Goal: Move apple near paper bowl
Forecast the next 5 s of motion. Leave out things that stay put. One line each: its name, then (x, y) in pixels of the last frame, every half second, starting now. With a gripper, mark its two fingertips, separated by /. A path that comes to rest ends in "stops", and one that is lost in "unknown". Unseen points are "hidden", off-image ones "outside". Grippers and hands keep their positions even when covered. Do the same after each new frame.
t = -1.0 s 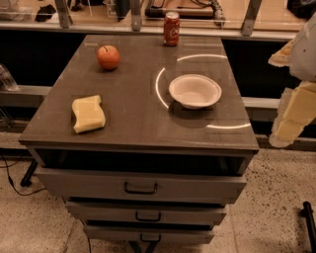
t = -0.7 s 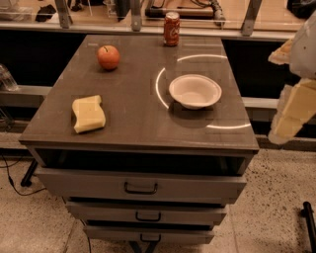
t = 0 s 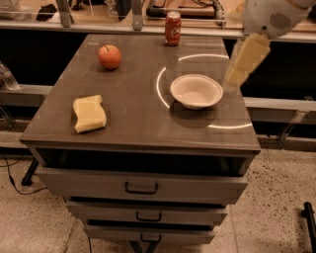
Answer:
robot gripper with yellow fingers: (228, 89)/(230, 16) (187, 53)/(191, 0) (165, 41)/(172, 0) (149, 39)/(160, 2) (122, 44)/(141, 9) (120, 44)/(142, 13) (112, 49)/(133, 21) (102, 56)/(121, 32) (92, 64)/(109, 43) (98, 64)/(110, 45) (103, 64)/(112, 47)

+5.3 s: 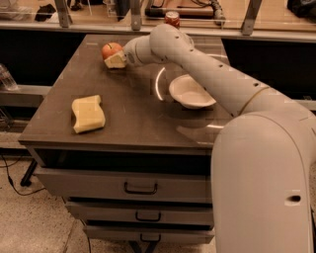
red apple: (113, 54) (126, 49) (139, 43) (161, 32) (195, 30) (223, 44) (242, 63) (246, 78) (242, 85) (231, 85) (220, 84)
white paper bowl: (195, 91) (195, 91) (195, 91) (195, 91) (195, 91) (195, 91) (195, 91) (195, 91) (195, 91) (189, 92) (183, 92)
robot gripper with yellow fingers: (107, 64)/(113, 48) (120, 60)/(126, 44) (133, 55)/(138, 40) (154, 46)/(159, 30) (187, 45)/(192, 27) (214, 60)/(220, 40) (234, 78)/(238, 58) (239, 92)/(243, 72) (237, 99)/(240, 80) (227, 99)/(231, 79) (216, 98)/(221, 79)

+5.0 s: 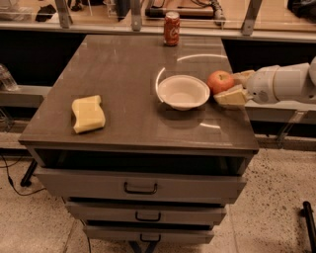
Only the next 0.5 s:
robot gripper with yellow fingers: (216, 98)/(221, 79) (221, 105)/(248, 68)

